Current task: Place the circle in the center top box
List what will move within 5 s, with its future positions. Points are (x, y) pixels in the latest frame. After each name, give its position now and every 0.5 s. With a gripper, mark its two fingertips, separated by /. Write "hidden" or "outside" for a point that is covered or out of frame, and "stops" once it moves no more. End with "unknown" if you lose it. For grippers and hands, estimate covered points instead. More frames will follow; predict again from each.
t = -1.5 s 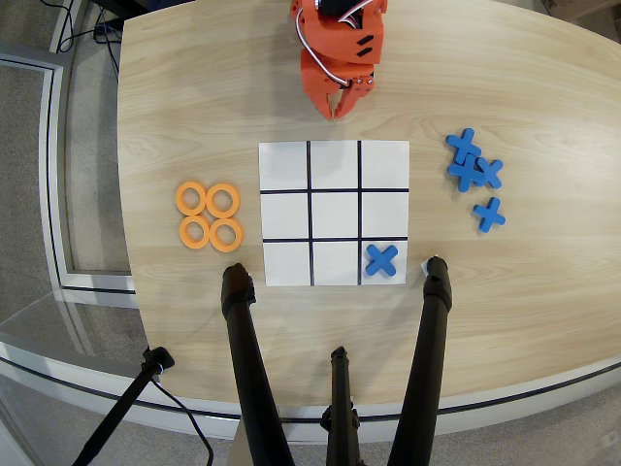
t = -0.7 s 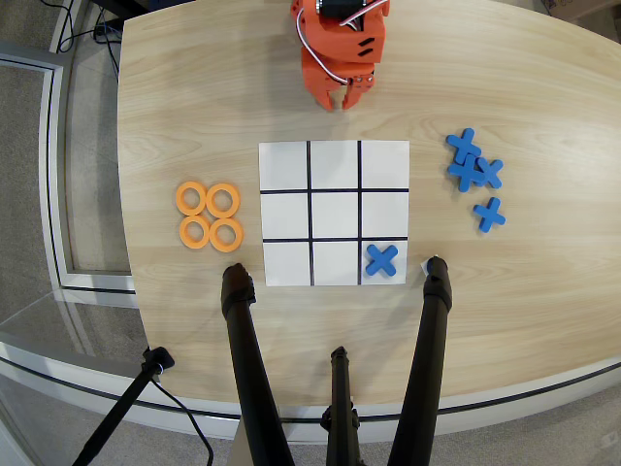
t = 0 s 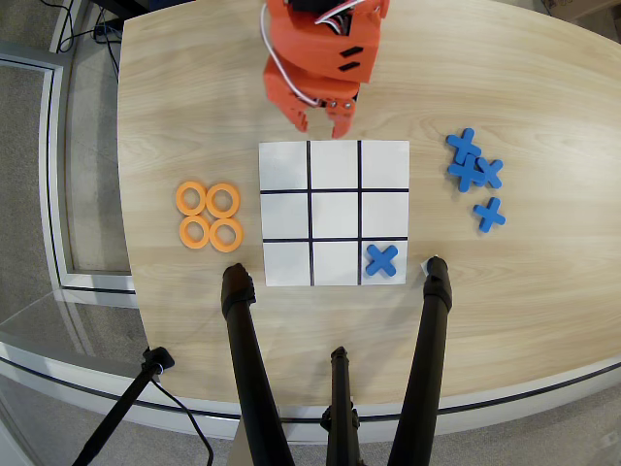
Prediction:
gripper: (309, 134)/(332, 138) (292, 166)/(316, 174) (255, 212)/(279, 224) (236, 210)/(256, 221) (232, 206)/(253, 216) (226, 199)/(246, 209) (232, 196)/(251, 205) (235, 189)/(255, 199) (235, 170)/(254, 180) (226, 162)/(234, 166) (227, 150)/(230, 151)

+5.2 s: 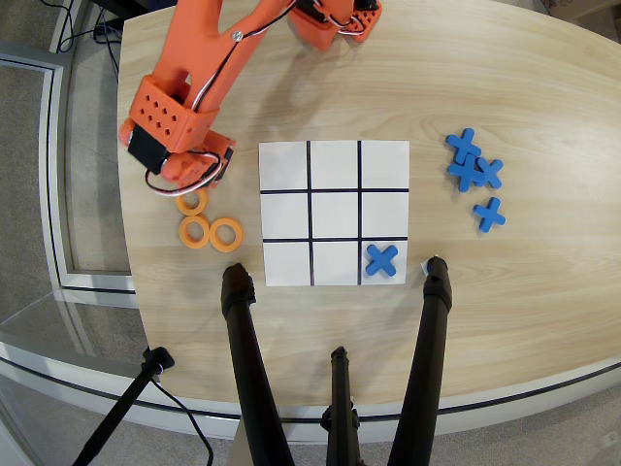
gripper: (222, 153)/(225, 155) (276, 225)/(280, 227) (373, 274)/(377, 276) (352, 265)/(355, 267) (351, 267)/(354, 269) (350, 271)/(355, 274) (328, 288)/(350, 299) (348, 195)/(378, 198) (352, 133)/(374, 129) (318, 116)/(318, 116) (242, 46)/(242, 46)

